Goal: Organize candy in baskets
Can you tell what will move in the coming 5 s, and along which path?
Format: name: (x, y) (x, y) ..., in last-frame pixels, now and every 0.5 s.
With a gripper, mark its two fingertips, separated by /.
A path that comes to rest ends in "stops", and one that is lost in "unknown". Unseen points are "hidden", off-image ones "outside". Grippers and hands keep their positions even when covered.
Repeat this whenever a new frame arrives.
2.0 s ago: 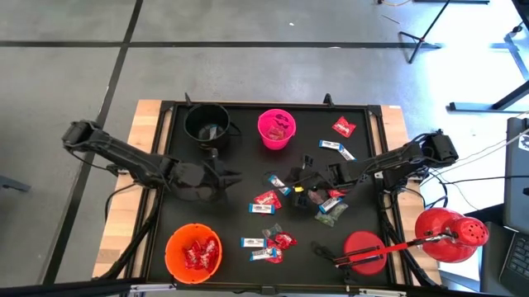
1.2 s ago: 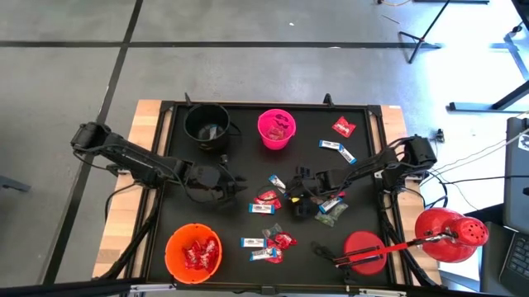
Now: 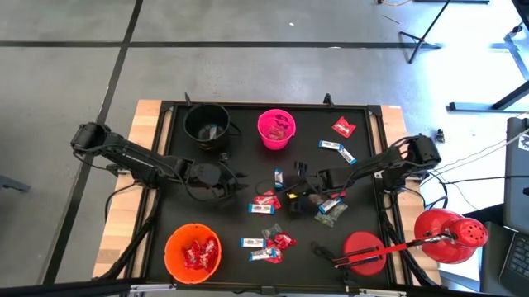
blue and white candy bar: (279, 179) (274, 179) (269, 181) (265, 180) (261, 179) (257, 177) (223, 136) (214, 128) stops
left gripper: (248, 175)/(249, 186) (259, 177)/(258, 189) (268, 176)/(267, 189) (267, 176)/(266, 186) (264, 176)/(263, 183) (261, 176)/(260, 180) (225, 136)/(226, 139) (214, 126)/(218, 131) (217, 123)/(223, 131) (230, 138)/(231, 148) (232, 142)/(232, 154)
right gripper: (278, 185)/(279, 189) (274, 182)/(275, 186) (272, 184)/(272, 188) (271, 182)/(272, 188) (270, 180)/(271, 189) (269, 177)/(271, 189) (276, 173)/(277, 185) (277, 172)/(278, 184) (273, 177)/(274, 189) (267, 190)/(270, 200) (263, 199)/(267, 211)

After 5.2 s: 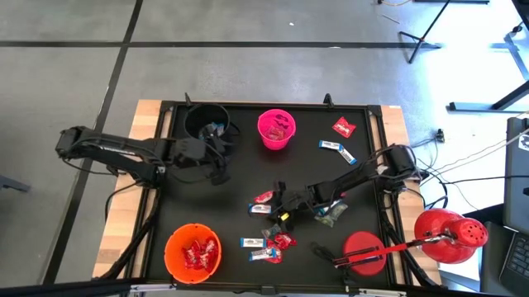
red candy packet: (267, 200) (267, 200) (267, 201) (267, 201) (268, 201) (267, 200) (268, 199) (267, 186) (266, 173) (266, 167) (263, 163)
blue and white candy bar: (261, 209) (261, 209) (259, 210) (253, 208) (248, 206) stops
left gripper: (232, 144)/(232, 157) (234, 145)/(233, 158) (234, 145)/(233, 158) (234, 145)/(233, 158) (234, 145)/(233, 158) (234, 145)/(233, 158) (234, 145)/(233, 158) (243, 153)/(243, 163) (251, 160)/(253, 169) (258, 161)/(260, 170) (259, 161)/(262, 167)
right gripper: (261, 202)/(265, 215) (260, 201)/(264, 215) (261, 201)/(264, 214) (262, 200)/(265, 212) (263, 199)/(265, 211) (264, 194)/(267, 206) (268, 199)/(269, 203) (268, 187)/(269, 191) (269, 175)/(269, 180) (269, 170)/(268, 174) (267, 166)/(266, 170)

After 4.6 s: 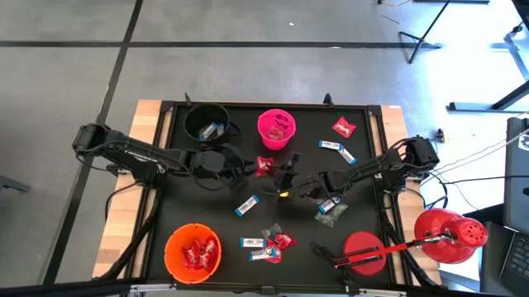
red candy packet: (265, 167) (263, 163) (262, 163) (242, 181) (224, 205) (208, 229) (196, 242) (192, 246) stops
left gripper: (259, 161)/(261, 169) (260, 161)/(262, 167) (260, 164)/(261, 167) (238, 181)/(238, 184) (219, 204)/(218, 208) (203, 229)/(201, 233) (194, 242)/(192, 245) (191, 246)/(188, 249) (194, 243)/(189, 248) (201, 235)/(190, 246) (208, 211)/(204, 222)
right gripper: (269, 169)/(268, 173) (267, 166)/(265, 170) (269, 163)/(263, 173) (265, 173)/(262, 183) (263, 180)/(262, 191) (262, 186)/(263, 197) (263, 191)/(266, 202) (264, 192)/(267, 203) (264, 191)/(267, 202) (263, 191)/(266, 202) (258, 191)/(260, 203)

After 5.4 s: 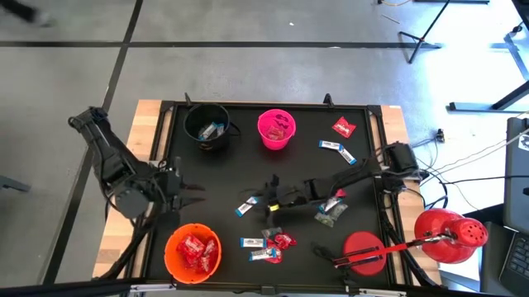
blue and white candy bar: (247, 205) (246, 205) (245, 205) (245, 206) (244, 206) (243, 204) (240, 197) (237, 190) stops
left gripper: (206, 189)/(206, 199) (210, 190)/(210, 199) (214, 191)/(214, 200) (217, 191)/(217, 200) (217, 191)/(217, 200) (219, 190)/(219, 199) (224, 187)/(225, 197) (229, 185)/(230, 196) (232, 185)/(233, 196) (236, 186)/(235, 196) (234, 191)/(234, 195)
right gripper: (244, 192)/(246, 205) (245, 194)/(248, 205) (246, 195)/(249, 205) (246, 197)/(250, 204) (246, 198)/(249, 203) (245, 196)/(247, 200) (242, 190)/(244, 194) (239, 184)/(240, 188) stops

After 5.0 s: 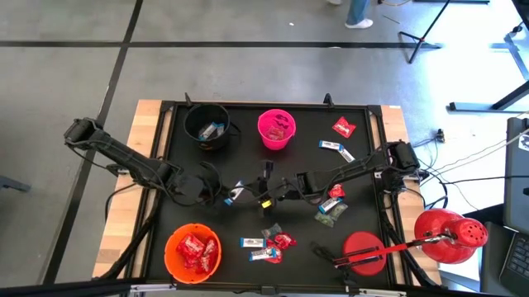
blue and white candy bar: (235, 193) (236, 191) (222, 154) (211, 126) stops
pink candy in clear wrapper: (315, 197) (315, 197) hidden hidden hidden hidden (315, 197) (315, 197) (315, 197) (314, 197) (301, 188)
left gripper: (234, 191)/(234, 195) (234, 190)/(234, 193) (222, 154)/(223, 157) (209, 125)/(213, 129) (212, 126)/(218, 134) (221, 138)/(223, 149) (228, 161)/(228, 173) (232, 179)/(231, 190) (231, 181)/(230, 192) stops
right gripper: (240, 185)/(239, 189) (243, 178)/(239, 189) (260, 181)/(256, 194) (265, 183)/(262, 196) (278, 178)/(275, 192) (306, 166)/(302, 179) (327, 156)/(325, 169) (323, 166)/(321, 179) (313, 190)/(314, 201) (312, 195)/(313, 200) (300, 188)/(300, 192)

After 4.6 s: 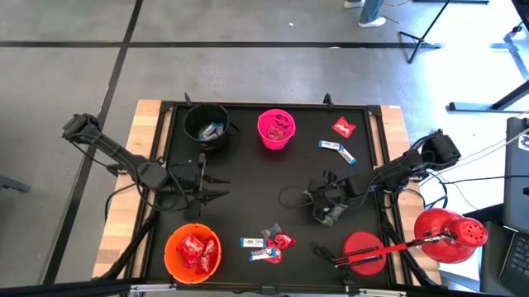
pink candy in clear wrapper: (313, 197) (297, 186) (282, 159) (277, 127) (278, 126) (275, 133) stops
left gripper: (231, 181)/(230, 192) (235, 184)/(235, 194) (236, 184)/(236, 195) (236, 184)/(236, 195) (236, 184)/(236, 195) (237, 184)/(236, 195) (241, 194)/(240, 205) (250, 215)/(246, 227) (257, 231)/(251, 243) (258, 237)/(253, 248) (257, 237)/(253, 248)
right gripper: (312, 196)/(313, 200) (296, 186)/(297, 190) (283, 160)/(282, 163) (279, 126)/(278, 130) (279, 122)/(278, 128) (276, 120)/(274, 133) (276, 168)/(278, 180) (277, 202)/(282, 213) stops

